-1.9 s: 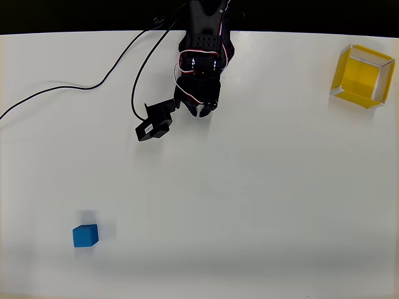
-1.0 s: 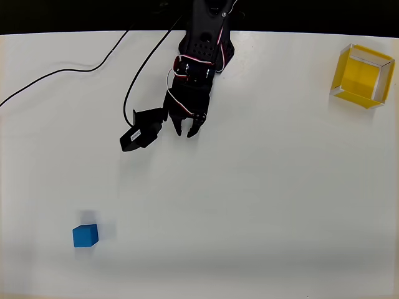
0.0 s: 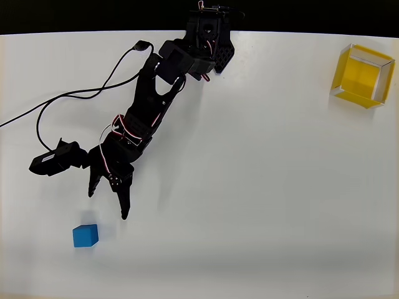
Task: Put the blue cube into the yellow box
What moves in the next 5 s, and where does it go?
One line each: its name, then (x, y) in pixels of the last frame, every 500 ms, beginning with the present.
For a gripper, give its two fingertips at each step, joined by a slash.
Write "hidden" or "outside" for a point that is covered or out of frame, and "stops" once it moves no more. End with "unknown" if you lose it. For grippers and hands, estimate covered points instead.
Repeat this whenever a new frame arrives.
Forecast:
blue cube: (85, 235) (85, 235) (85, 235) (85, 235) (84, 235) (82, 231) (81, 229) (86, 232) (124, 244) (202, 242) (281, 206)
black robot gripper: (90, 197)/(124, 219) (75, 213)/(110, 235) (69, 223)/(103, 244) (66, 229)/(98, 249) (67, 231)/(94, 249) (68, 232)/(90, 247) (68, 231)/(88, 245) (74, 235)/(93, 248) (112, 251)/(133, 259) (191, 254)/(216, 255) (274, 224)/(300, 214)

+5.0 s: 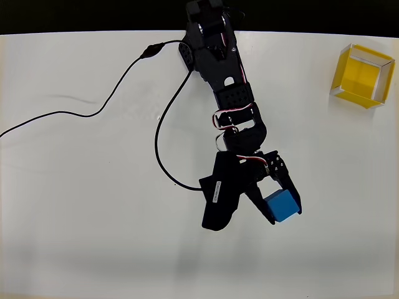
blue cube: (281, 206) (337, 153) (355, 119) (373, 85) (385, 65) (375, 72) (366, 74) stops
black robot gripper: (274, 224)/(300, 214) (337, 173)/(356, 153) (360, 137)/(372, 115) (382, 101)/(388, 78) (397, 79)/(398, 55) (398, 82)/(398, 59) (395, 86)/(396, 64) (358, 145)/(362, 131) (292, 194)/(298, 190) (217, 176)/(223, 174) (188, 158)/(194, 158)

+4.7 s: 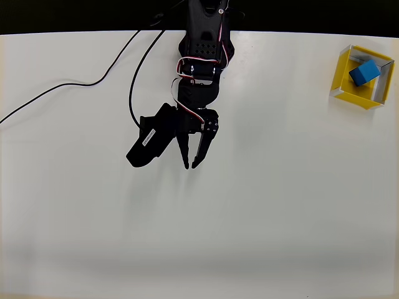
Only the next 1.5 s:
black robot gripper: (187, 169)/(193, 168) (189, 151)/(194, 151) (191, 134)/(196, 134) (193, 116)/(198, 116)

